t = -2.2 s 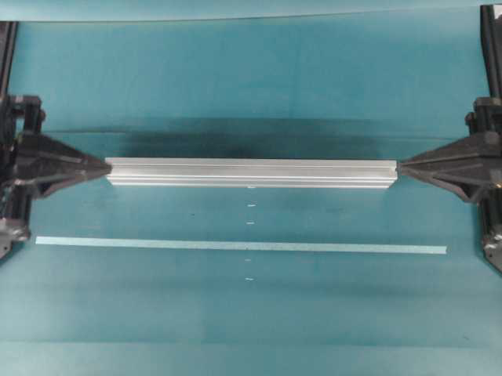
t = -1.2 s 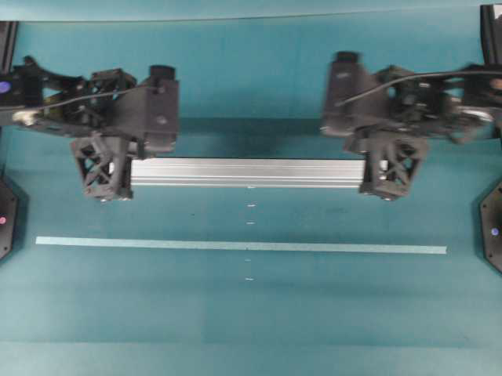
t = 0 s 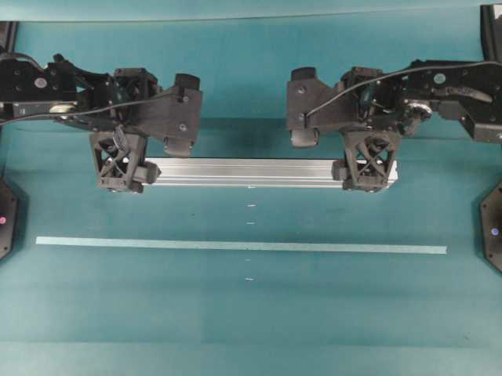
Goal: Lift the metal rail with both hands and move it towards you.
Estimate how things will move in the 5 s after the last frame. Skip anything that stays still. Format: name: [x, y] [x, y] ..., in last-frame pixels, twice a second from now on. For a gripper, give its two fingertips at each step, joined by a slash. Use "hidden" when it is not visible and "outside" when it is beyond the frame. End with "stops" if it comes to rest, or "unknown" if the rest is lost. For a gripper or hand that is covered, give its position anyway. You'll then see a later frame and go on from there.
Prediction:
silver metal rail: [251, 172] [251, 172] [251, 172] [251, 172] [251, 172] [251, 172] [250, 174] [250, 162] [251, 147] [251, 131] [257, 116]
robot's left gripper: [183, 130]/[174, 178] [180, 132]/[173, 186] [187, 143]/[180, 194] [194, 150]/[188, 199] [192, 153]/[186, 201] [192, 154]/[189, 201] [188, 171]/[188, 187] [188, 171]/[188, 187] [179, 153]/[178, 171] [172, 128]/[171, 149] [173, 113]/[173, 136]
robot's right gripper: [332, 182]/[329, 132] [330, 189]/[330, 138] [325, 199]/[326, 150] [327, 202]/[329, 154] [327, 206]/[329, 160] [327, 205]/[329, 160] [328, 194]/[329, 175] [328, 194]/[329, 175] [330, 180]/[331, 160] [349, 157]/[351, 134] [369, 146]/[372, 119]

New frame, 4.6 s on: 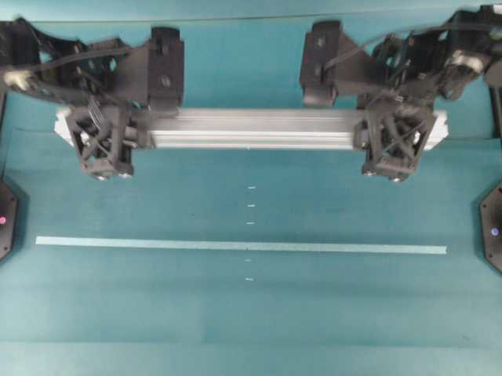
silver metal rail: [251, 128] [258, 113] [254, 112] [253, 113] [248, 146] [244, 176] [245, 195] [250, 212] [250, 220] [250, 229] [250, 228]
robot's left gripper: [171, 124]/[170, 145] [172, 111]/[172, 135] [168, 109]/[167, 134] [169, 109]/[168, 135] [177, 144]/[176, 166] [179, 169]/[179, 189] [181, 191]/[181, 210] [187, 207]/[187, 225] [182, 219]/[182, 237] [184, 223]/[183, 240] [187, 223]/[187, 240]
robot's right gripper: [352, 154]/[354, 130] [369, 144]/[372, 117] [366, 147]/[370, 119] [365, 147]/[369, 119] [355, 173]/[359, 148] [340, 203]/[343, 180] [334, 217]/[336, 196] [336, 230]/[337, 209] [332, 244]/[333, 224] stops

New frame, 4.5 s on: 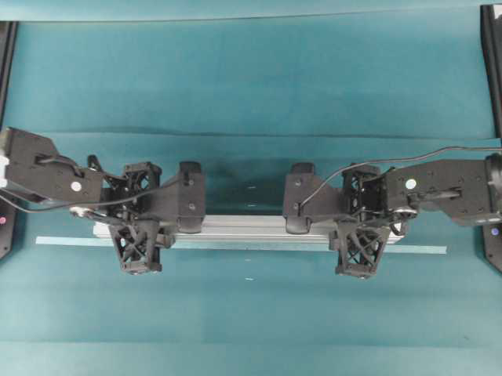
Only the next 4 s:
robot's left gripper: [184, 223]/[183, 240] [187, 223]/[186, 240] [189, 222]/[189, 239] [189, 222]/[188, 239] [190, 223]/[189, 240] [190, 211]/[189, 248] [190, 208]/[189, 254] [187, 198]/[186, 246] [163, 175]/[159, 231]
robot's right gripper: [332, 247]/[333, 227] [330, 246]/[331, 226] [332, 244]/[333, 224] [331, 247]/[333, 227] [329, 247]/[331, 227] [329, 248]/[331, 228] [327, 264]/[336, 218] [317, 247]/[327, 198] [329, 234]/[336, 180]

